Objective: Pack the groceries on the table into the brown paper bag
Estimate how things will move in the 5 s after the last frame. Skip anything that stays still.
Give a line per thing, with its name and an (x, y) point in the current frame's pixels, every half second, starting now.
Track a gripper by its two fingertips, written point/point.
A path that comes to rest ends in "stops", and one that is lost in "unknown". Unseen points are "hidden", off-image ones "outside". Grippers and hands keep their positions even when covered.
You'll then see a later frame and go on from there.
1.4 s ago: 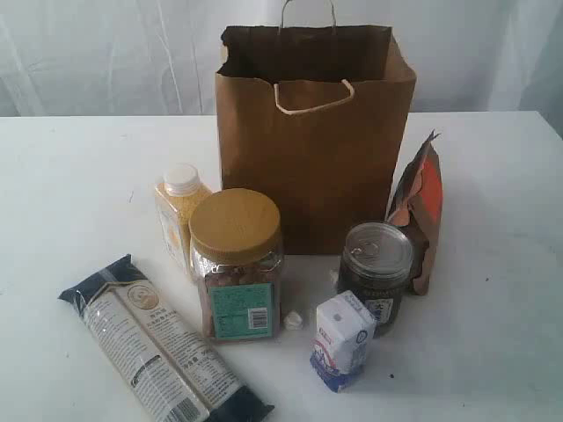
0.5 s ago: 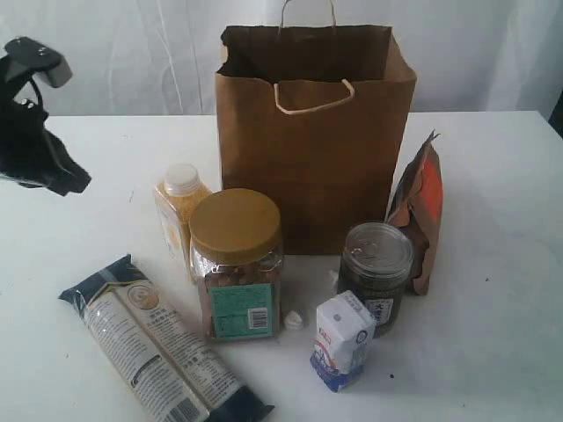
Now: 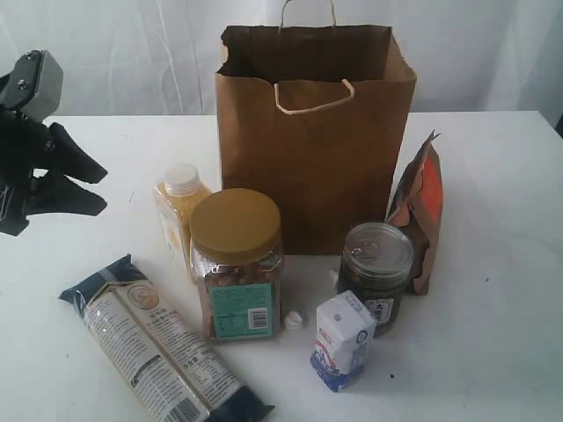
yellow grain bottle with white cap: (183, 222) (183, 222) (183, 222) (183, 222) (183, 222) (183, 222) (188, 219) (194, 216) stops
robot's left gripper: (103, 176)/(106, 208) (104, 162)/(112, 208) (104, 153)/(115, 212) (126, 97)/(137, 133) (108, 137)/(117, 157) (123, 123)/(133, 147) (162, 168)/(155, 211) (185, 181)/(179, 221) (199, 193)/(194, 230) (196, 202)/(188, 241) (217, 204)/(210, 244)

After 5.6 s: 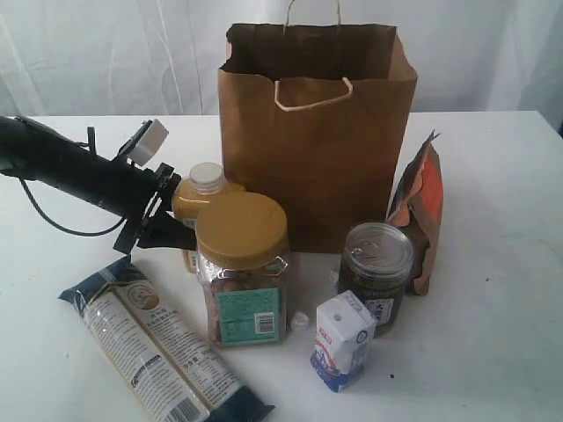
yellow grain bottle with white cap: (208, 220) (203, 217) (192, 210) (167, 195) (130, 102) (155, 26) (213, 2) (234, 7) (208, 4) (172, 4) (187, 7)
robot's left gripper: (213, 220)/(205, 248) (219, 215)/(213, 241) (207, 214)/(201, 240) (161, 167)/(156, 195) (149, 105)/(150, 134) outside outside outside outside outside outside

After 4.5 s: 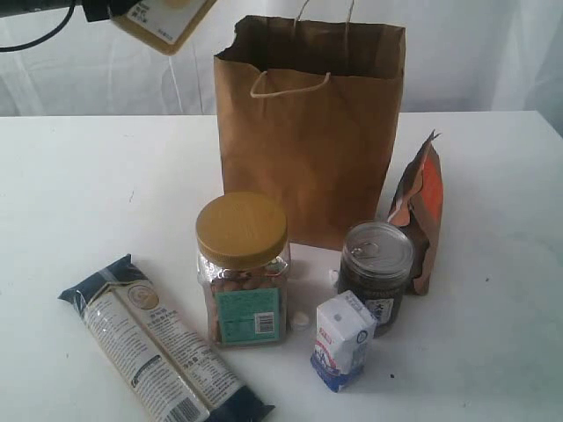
yellow grain bottle with white cap: (172, 4) (187, 7) (203, 10) (95, 2) (126, 7) (135, 3) (154, 1) (177, 1) (200, 1) (230, 23) (262, 50)

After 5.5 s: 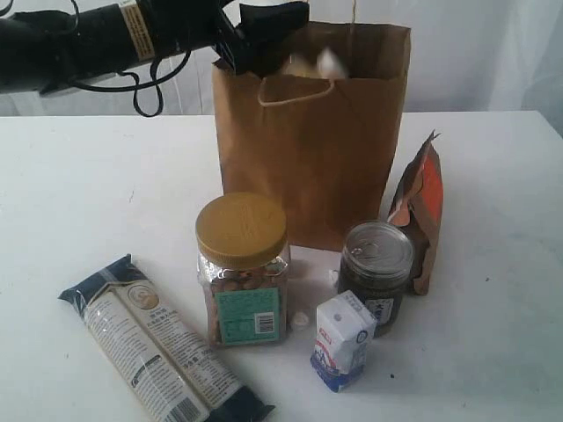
brown paper bag: (311, 133) (320, 130) (329, 126) stops
dark can with silver pull-tab lid: (375, 279) (375, 279) (375, 279) (375, 279) (375, 279) (375, 279) (375, 279) (375, 279) (374, 277) (371, 272) (363, 272)
robot's left gripper: outside/(315, 7) outside outside/(247, 1) outside outside outside outside outside outside outside outside
robot's right gripper: outside outside outside outside outside outside outside (449, 287)/(449, 287) (355, 293)/(383, 271) (356, 264)/(415, 232) (340, 293)/(396, 272)

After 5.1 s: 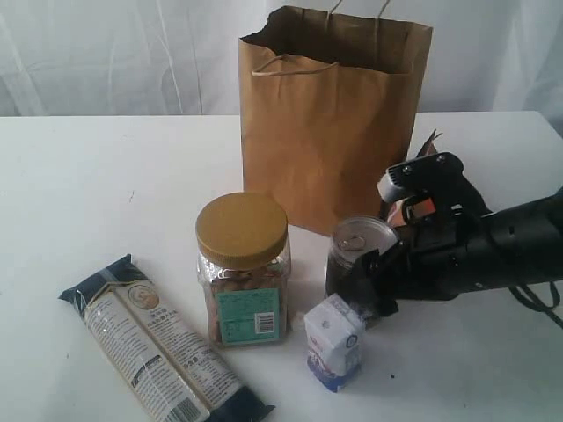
dark can with silver pull-tab lid: (361, 273) (345, 266) (343, 234) (366, 114) (381, 43) (383, 35) (385, 26) (392, 24) (389, 25) hidden hidden
small white garlic-like lump: (300, 321) (300, 321) (299, 333) (298, 341) stops
robot's right gripper: (340, 289)/(396, 268) (317, 278)/(361, 253) (313, 242)/(356, 213) (333, 141)/(390, 115) outside outside (359, 17)/outside (365, 10)/outside (361, 5)/outside outside outside

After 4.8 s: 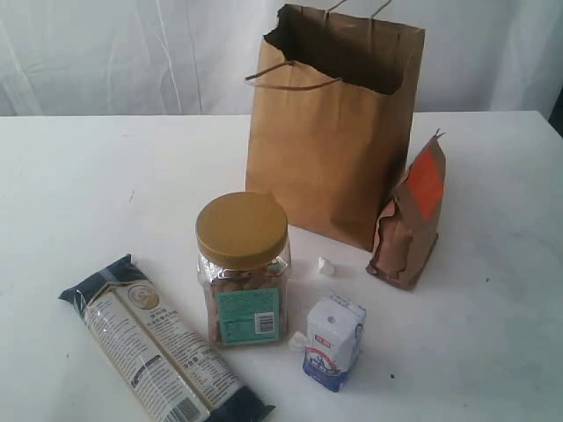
nut jar with gold lid: (244, 268) (244, 268) (244, 268) (244, 268) (244, 268) (244, 268) (244, 268) (245, 268) (249, 269) (234, 266) (214, 263)
robot's left gripper: outside outside outside (0, 250)/(4, 250) (12, 331)/(15, 330) outside (113, 361)/(112, 365) (173, 264)/(176, 266) (191, 288)/(219, 326) (160, 285)/(200, 309) (160, 284)/(199, 309)
robot's right gripper: outside (560, 43)/outside (541, 109)/(541, 109) (357, 240)/(357, 240) (332, 242)/(332, 242) (366, 228)/(366, 228) (367, 229)/(367, 229) (316, 237)/(316, 237) (299, 274)/(299, 274) (252, 292)/(252, 292) (269, 278)/(269, 278)

